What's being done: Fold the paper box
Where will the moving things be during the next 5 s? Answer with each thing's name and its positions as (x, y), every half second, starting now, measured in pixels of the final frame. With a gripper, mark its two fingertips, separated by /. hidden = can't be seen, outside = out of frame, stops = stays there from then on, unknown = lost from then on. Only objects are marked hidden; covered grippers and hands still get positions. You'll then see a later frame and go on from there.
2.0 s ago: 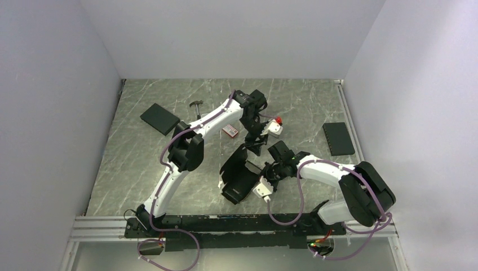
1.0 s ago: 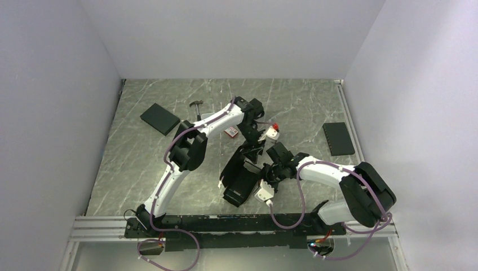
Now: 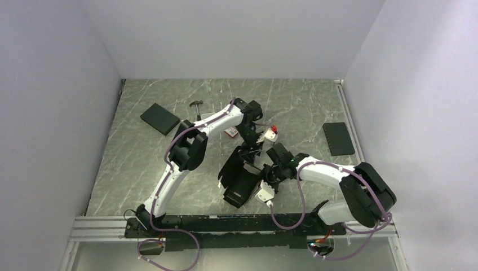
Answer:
robot's left gripper: (259, 157)/(254, 166) (259, 157)/(254, 165) (260, 156)/(254, 166) (260, 154)/(255, 164) (261, 150)/(257, 161) (229, 123)/(238, 134) (204, 149)/(219, 150) (212, 156)/(222, 155) (214, 159)/(222, 157) (218, 159)/(224, 157) (225, 156)/(225, 156)

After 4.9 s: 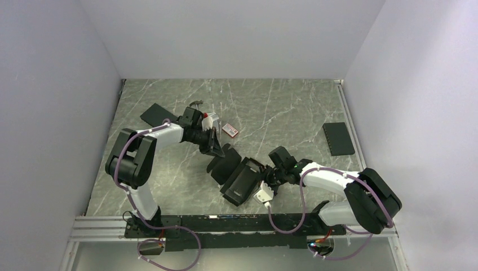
robot's left gripper: (225, 156)/(225, 156) (229, 153)/(229, 153) (227, 150)/(227, 150) (230, 150)/(230, 150) (231, 149)/(231, 149) (235, 147)/(235, 147) (237, 149)/(237, 149) (236, 148)/(236, 148) (235, 149)/(235, 149) stops
robot's right gripper: (257, 180)/(257, 180) (258, 179)/(254, 174) (264, 173)/(257, 160) (259, 159)/(259, 156) (258, 158)/(259, 157) (258, 159)/(258, 159) (257, 159)/(258, 159) (253, 161)/(254, 162) (249, 162)/(251, 162) stops

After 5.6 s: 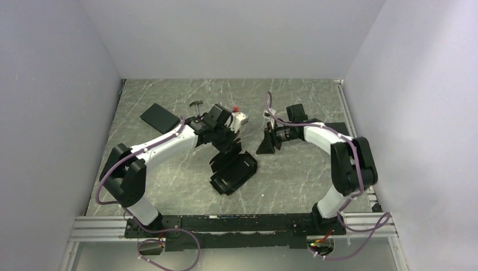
robot's right gripper: (256, 152)/(258, 148) (259, 184)/(255, 178) (250, 178)/(248, 174) (250, 173)/(250, 171) (255, 167)/(254, 163) (256, 164)/(254, 157) (255, 164)/(254, 153) (255, 163)/(255, 146) (256, 163)/(257, 145) (255, 163)/(255, 146) (254, 164)/(254, 151)

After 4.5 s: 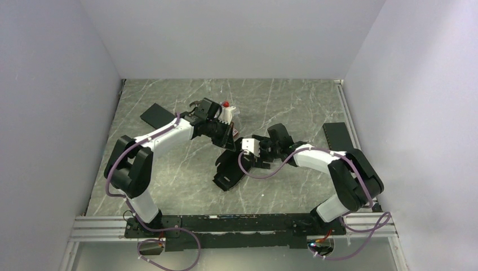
black paper box: (233, 165) (232, 165) (230, 166) (228, 166) (224, 165) (221, 165) stops
robot's left gripper: (235, 150)/(235, 150) (236, 151)/(236, 151) (235, 153)/(235, 153) (233, 153)/(233, 153) (232, 151)/(232, 151) (231, 152)/(231, 152) (229, 153)/(229, 153) (228, 154)/(228, 154) stops
robot's right gripper: (255, 163)/(255, 147) (254, 165)/(254, 151) (252, 165)/(252, 155) (248, 164)/(248, 156) (245, 164)/(245, 158) (242, 164)/(242, 159) (241, 164)/(240, 158) stops

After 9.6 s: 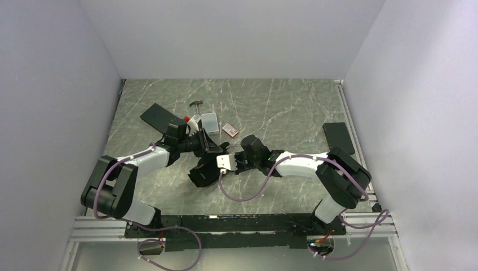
black paper box: (210, 166) (212, 167) (215, 167) (219, 165) (222, 165) (227, 169) (227, 168) (228, 168) (228, 166) (231, 161) (230, 161)
robot's left gripper: (220, 152)/(222, 150) (219, 150)/(220, 150) (220, 149)/(220, 149) (219, 146)/(219, 146) (220, 143)/(220, 143) (226, 142)/(226, 142) (224, 143)/(224, 143) (226, 143)/(226, 143) (226, 142)/(226, 142) (229, 138)/(229, 138) (230, 137)/(230, 137)
robot's right gripper: (232, 162)/(232, 160) (232, 160)/(232, 160) (232, 157)/(232, 157) (236, 151)/(236, 151) (239, 163)/(239, 163) (237, 175)/(237, 175) (247, 152)/(248, 139) (247, 157)/(250, 150) (246, 154)/(246, 154) (246, 146)/(246, 146) (243, 151)/(243, 151)

